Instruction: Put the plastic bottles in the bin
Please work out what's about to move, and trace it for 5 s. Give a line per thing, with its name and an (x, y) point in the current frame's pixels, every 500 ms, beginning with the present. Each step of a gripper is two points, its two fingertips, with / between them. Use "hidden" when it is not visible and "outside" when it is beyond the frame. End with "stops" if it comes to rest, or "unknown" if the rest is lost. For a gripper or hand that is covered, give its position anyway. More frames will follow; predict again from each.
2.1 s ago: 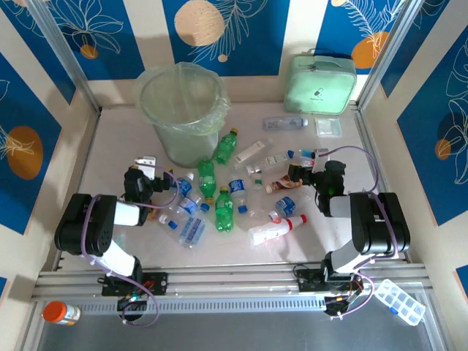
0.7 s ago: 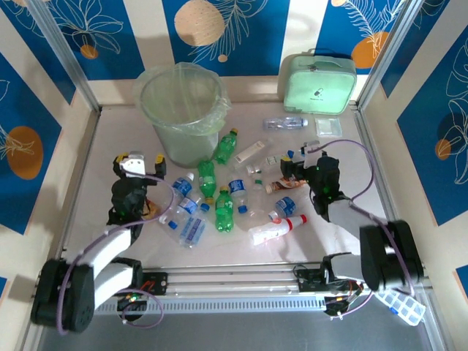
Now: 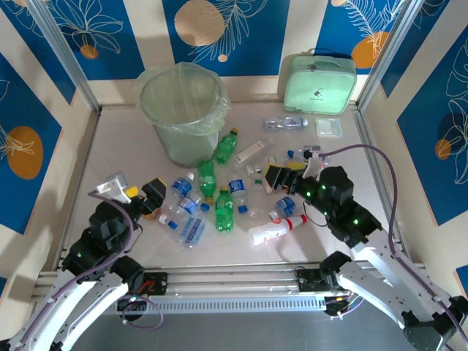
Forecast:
red-labelled bottle with white cap: (148, 210) (148, 210) (148, 210) (148, 210) (143, 206) (143, 182) (151, 146) (167, 91) hidden hidden hidden
robot's left gripper: (137, 186)/(159, 178) (128, 218)/(149, 198) (133, 218)/(151, 197) (141, 215)/(153, 200) (139, 211)/(147, 200) (131, 196)/(139, 187) (143, 151)/(153, 148) (162, 85)/(172, 80) (183, 86)/(194, 82) (185, 107)/(195, 104) (184, 125)/(197, 123)
robot's right gripper: (267, 166)/(287, 164) (265, 182)/(289, 191) (271, 173)/(294, 189) (272, 178)/(293, 191) (272, 173)/(294, 186) (258, 177)/(280, 180) (246, 180)/(267, 178) (244, 181)/(264, 178) (243, 182)/(263, 180) (237, 181)/(258, 179) (237, 183)/(258, 180)

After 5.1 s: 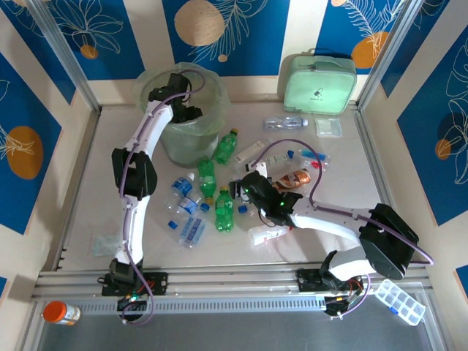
clear bottle with pale blue label: (194, 227) (194, 227) (194, 227) (194, 227) (194, 227) (195, 227) (196, 226) (197, 225) (189, 209) (184, 151) (182, 96)
robot's left gripper: (183, 126)/(198, 123) (181, 119)/(201, 115) (180, 98)/(199, 95) (181, 172)/(201, 175) (182, 211)/(205, 217) (183, 222)/(204, 227) (189, 225)/(203, 227) (190, 224)/(202, 226) (185, 210)/(196, 212) (178, 165)/(191, 166) (174, 89)/(186, 85)
robot's right gripper: (237, 183)/(259, 180) (237, 183)/(258, 180) (239, 180)/(260, 177) (239, 179)/(261, 176) (242, 178)/(264, 176) (245, 176)/(267, 175) (245, 176)/(267, 175) (246, 176)/(267, 176) (246, 176)/(267, 176) (244, 178)/(265, 177) (241, 180)/(262, 178)

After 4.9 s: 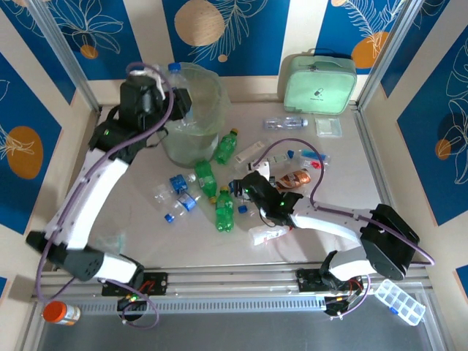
robot's left gripper: (172, 98)/(185, 95) (180, 94)/(190, 89) (191, 116)/(201, 112) (191, 126)/(208, 119) (189, 118)/(207, 110) (181, 106)/(199, 100) (190, 173)/(207, 174) (181, 195)/(197, 195) (161, 191)/(177, 189) (155, 191)/(171, 188) (149, 192)/(165, 189)
robot's right gripper: (241, 180)/(262, 178) (241, 180)/(262, 177) (237, 180)/(259, 176) (236, 180)/(257, 176) (236, 180)/(258, 176) (237, 178)/(258, 174) (235, 181)/(255, 176) (254, 194)/(271, 198) (285, 219)/(301, 235) (276, 217)/(288, 232) (277, 222)/(286, 235)

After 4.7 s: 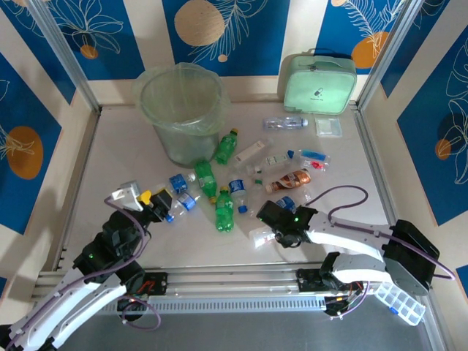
white bottle with red cap: (276, 231) (279, 232) (281, 232) (277, 224) (269, 210) (259, 201) (248, 195) (236, 189) (235, 193) (230, 187) (209, 164)
blue-labelled bottle with white cap: (290, 204) (289, 203) (289, 202) (292, 205) (296, 209) (299, 213) (299, 214) stops
robot's left gripper: (151, 191)/(166, 188) (150, 192)/(166, 189) (151, 192)/(167, 189) (151, 193)/(167, 189) (151, 193)/(168, 190) (152, 193)/(168, 190) (161, 192)/(178, 191) (200, 185)/(212, 195) (227, 175)/(233, 180) (232, 172)/(235, 175) (198, 142)/(204, 143)
robot's right gripper: (276, 219)/(286, 233) (278, 222)/(286, 234) (279, 223)/(286, 233) (280, 218)/(288, 225) (270, 208)/(280, 210) (250, 194)/(261, 192) (237, 171)/(246, 167) (229, 192)/(237, 185) (227, 197)/(234, 189) (227, 199)/(238, 186) (231, 193)/(252, 178)

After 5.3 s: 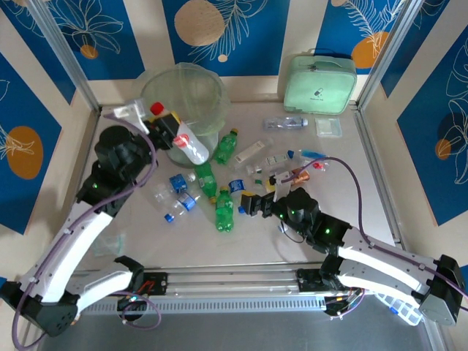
white bottle with red cap: (181, 136) (170, 91) (177, 102) (188, 110) hidden hidden hidden hidden hidden hidden hidden
robot's left gripper: (167, 115)/(174, 114) (153, 71)/(159, 67) (172, 88)/(177, 84) (185, 109)/(197, 104) (186, 110)/(205, 104) (177, 92)/(198, 88) (176, 146)/(196, 146) (176, 183)/(195, 182) (163, 184)/(181, 182) stops
robot's right gripper: (244, 192)/(267, 182) (242, 192)/(266, 184) (241, 191)/(266, 183) (241, 191)/(266, 183) (242, 191)/(266, 183) (243, 191)/(267, 183) (244, 190)/(268, 182) (241, 187)/(263, 181) (231, 192)/(254, 192) (221, 216)/(243, 214) (221, 217)/(237, 217)

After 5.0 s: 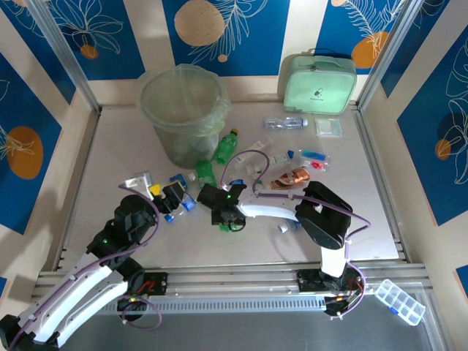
green bottle with yellow cap: (225, 210) (220, 205) (216, 202) (214, 202) (212, 202) (212, 202) (211, 203) (208, 202) (191, 186) (180, 133) (176, 85)
robot's left gripper: (160, 186)/(179, 182) (162, 185)/(181, 182) (187, 183)/(203, 186) (201, 183)/(213, 187) (206, 182)/(210, 184) (206, 182)/(209, 184) (204, 182)/(207, 184) (199, 181)/(203, 184) (182, 168)/(188, 170) (171, 114)/(179, 113) (157, 57)/(165, 54)
robot's right gripper: (221, 217)/(237, 217) (223, 216)/(238, 213) (216, 212)/(229, 204) (216, 215)/(227, 206) (212, 217)/(222, 207) (212, 217)/(222, 207) (210, 218)/(221, 206) (208, 221)/(227, 201) (224, 209)/(247, 192) (239, 194)/(265, 184) (236, 199)/(261, 189)

